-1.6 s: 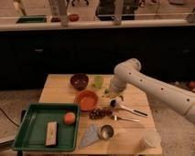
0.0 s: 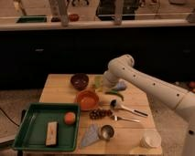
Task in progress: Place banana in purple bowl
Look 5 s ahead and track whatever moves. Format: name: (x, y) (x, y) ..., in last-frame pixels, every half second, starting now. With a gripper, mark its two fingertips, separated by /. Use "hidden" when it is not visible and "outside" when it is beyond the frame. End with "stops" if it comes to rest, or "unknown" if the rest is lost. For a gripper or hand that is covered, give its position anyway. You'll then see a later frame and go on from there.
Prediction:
yellow banana: (102, 90) (96, 87) (90, 85) (84, 83) (82, 82) (79, 82) (77, 81) (75, 80) (75, 79) stops
robot's right gripper: (103, 91)/(102, 90) (94, 89)/(94, 88) (87, 86)/(87, 85) (83, 84)/(82, 83) (78, 83)/(78, 82) (76, 82)/(76, 81) (75, 82)/(74, 81) (73, 81)/(72, 80) (72, 81)/(71, 80) (72, 80)/(71, 79) (71, 80)/(71, 78)

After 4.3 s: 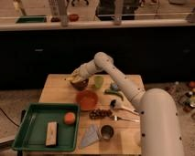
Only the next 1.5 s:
robot's right gripper: (72, 81)/(72, 79) (71, 80)/(71, 79) (73, 83)/(71, 75) (76, 87)/(73, 70)

